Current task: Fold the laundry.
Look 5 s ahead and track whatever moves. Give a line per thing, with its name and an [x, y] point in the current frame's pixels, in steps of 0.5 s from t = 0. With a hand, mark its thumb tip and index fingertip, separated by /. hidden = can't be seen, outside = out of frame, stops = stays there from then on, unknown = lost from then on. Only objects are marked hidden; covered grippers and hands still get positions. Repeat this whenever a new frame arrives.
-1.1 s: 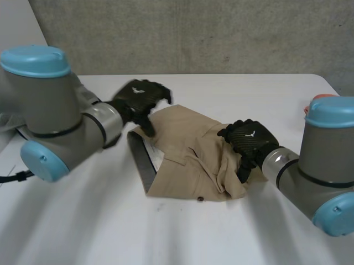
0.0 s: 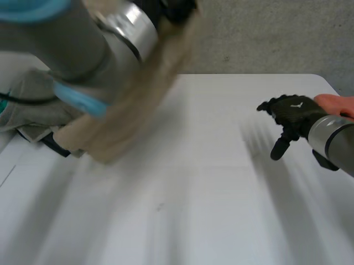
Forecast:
khaki shorts: [128, 80] [163, 168] [160, 166] [165, 156] [160, 98] [192, 129] [195, 168] [194, 166] [191, 153] [192, 131] [202, 87]
left robot hand: [180, 19]/[194, 8] [173, 131]/[193, 87] [118, 235]/[138, 189] [120, 191]/[130, 165] [76, 46]/[86, 33] [90, 36]/[103, 14] [125, 127]/[136, 77] [148, 254]/[169, 221] [143, 202]/[159, 175] [129, 133]/[141, 111] [112, 57]/[121, 45]
right robot hand: [274, 157]/[258, 109] [262, 168]/[234, 128] [241, 175]/[222, 157] [245, 166]/[227, 148] [277, 65]/[267, 53] [277, 47]/[270, 27] [269, 137]/[251, 96] [278, 199]/[254, 176] [267, 169]/[255, 156] [280, 125]/[271, 112] [288, 57]/[280, 43]

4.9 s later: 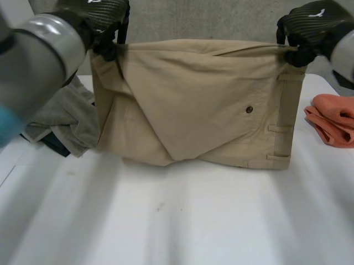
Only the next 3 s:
khaki shorts: [196, 102] [227, 28] [231, 72] [225, 104] [185, 86] [183, 75] [171, 76]
left robot hand: [112, 57]/[121, 45] outside outside [156, 135]/[153, 101] [103, 38]/[102, 16] [106, 23]/[113, 13] [119, 73]/[125, 55]
right robot hand: [288, 57]/[280, 43] outside outside [251, 54]/[243, 43] [282, 49]/[276, 37] [263, 35]/[257, 26] [241, 76]/[234, 62]

